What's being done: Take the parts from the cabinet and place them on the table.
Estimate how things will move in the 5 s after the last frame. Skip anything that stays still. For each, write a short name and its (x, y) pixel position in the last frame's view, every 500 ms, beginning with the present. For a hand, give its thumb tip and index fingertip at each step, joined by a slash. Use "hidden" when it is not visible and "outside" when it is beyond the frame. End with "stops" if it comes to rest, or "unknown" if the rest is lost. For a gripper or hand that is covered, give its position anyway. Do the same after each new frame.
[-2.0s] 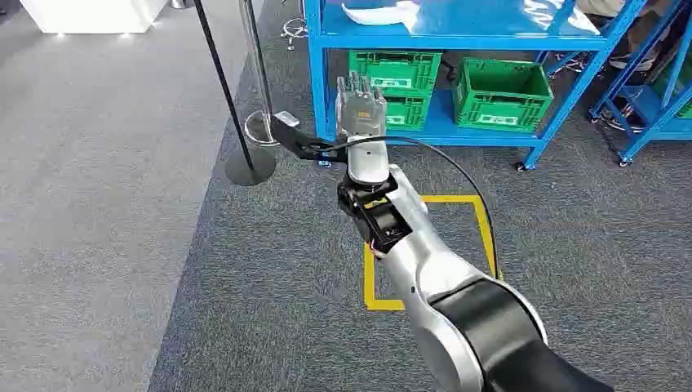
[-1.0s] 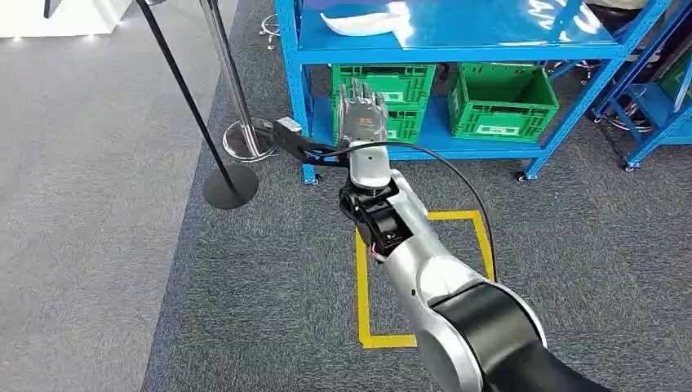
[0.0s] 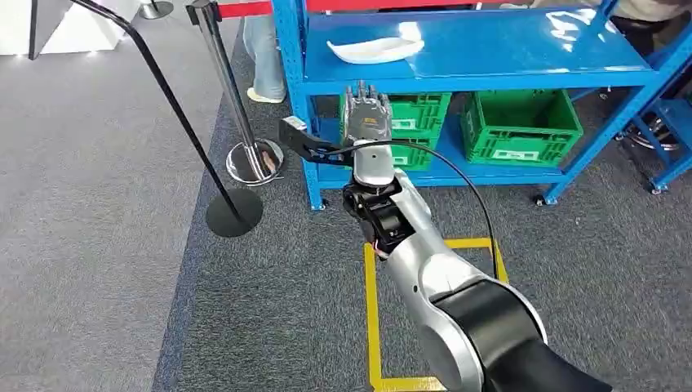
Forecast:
white curved plastic part: (375, 51) (375, 74) (368, 90) (372, 102) (376, 112) (401, 120) (397, 136) (398, 151) (398, 164) (403, 168) (412, 171)
five-fingered robot hand: (348, 88)/(361, 81) (359, 99)/(371, 93) (365, 91)/(376, 84) (366, 91)/(378, 84) (367, 93)/(379, 88) (367, 94)/(380, 88) (364, 96)/(376, 91) (366, 118)/(378, 113) (372, 146)/(383, 142) (381, 156)/(392, 152) (389, 162)/(400, 158)

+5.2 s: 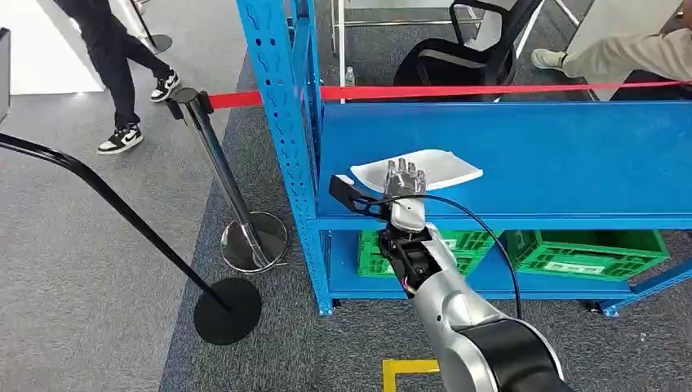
white curved plastic part: (416, 171) (409, 173) (413, 173) (415, 174) (416, 175) (416, 175) (416, 175) (422, 173) (428, 172) (432, 170) (433, 163)
five-fingered robot hand: (391, 162)/(402, 159) (411, 160)/(422, 156) (416, 156)/(428, 152) (423, 157)/(435, 154) (431, 160)/(443, 158) (435, 163)/(447, 160) (427, 165)/(439, 161) (421, 168)/(435, 162) (416, 171)/(431, 163) (411, 173)/(427, 164) (417, 162)/(432, 157)

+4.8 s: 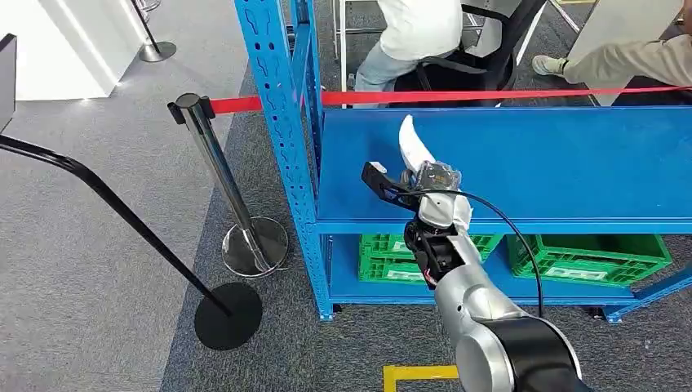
white curved plastic part: (432, 170) (435, 152) (416, 166) (408, 163) (404, 164) (406, 165) (404, 165) (403, 165) (401, 166) (402, 166) (389, 165)
five-fingered robot hand: (411, 173)/(427, 164) (425, 146)/(439, 146) (443, 135)/(454, 125) (429, 111)/(439, 106) (427, 105)/(436, 97) (424, 104)/(431, 94) (419, 102)/(420, 86) (417, 106)/(444, 64) (413, 108)/(449, 57) (378, 83)/(380, 51) (349, 80)/(348, 57)

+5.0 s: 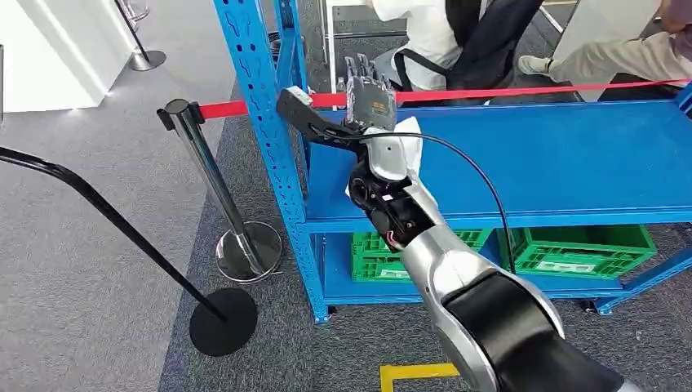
five-fingered robot hand: (349, 80)/(348, 57) (362, 92)/(375, 86) (370, 135)/(382, 131) (372, 149)/(383, 145) (374, 163)/(384, 159) (378, 178)/(388, 174) (388, 173)/(399, 169) (408, 155)/(420, 152) (422, 150)/(434, 147) (426, 149)/(438, 146) (430, 145)/(443, 142)

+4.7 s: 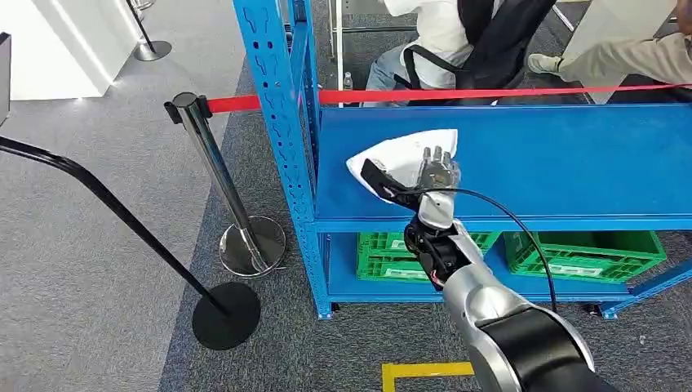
white curved plastic part: (403, 164) (403, 164) (402, 164) (402, 164) (403, 165) (403, 166) (402, 170) (401, 174) (398, 177) (401, 178) (411, 180)
five-fingered robot hand: (426, 149)/(438, 146) (433, 141)/(446, 139) (433, 149)/(445, 146) (422, 168)/(433, 166) (418, 171)/(429, 169) (421, 170)/(432, 168) (425, 171)/(436, 169) (429, 172)/(440, 169) stops

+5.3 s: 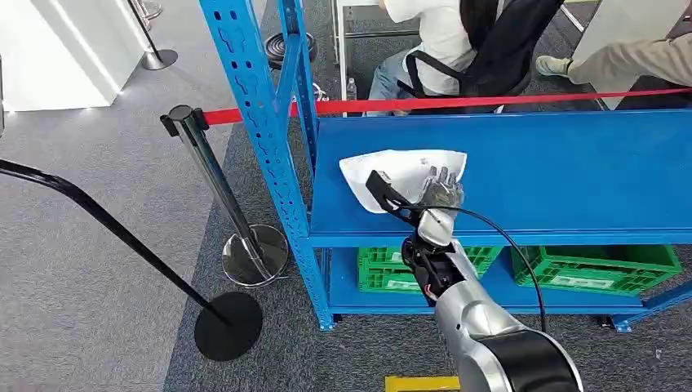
white curved plastic part: (403, 180) (410, 182) (418, 178) (426, 179) stops
five-fingered robot hand: (432, 169)/(444, 167) (432, 170)/(444, 169) (426, 192)/(439, 186) (427, 193)/(440, 187) (431, 183)/(441, 177) (435, 172)/(447, 171) (430, 175)/(442, 173) (426, 177)/(438, 175) stops

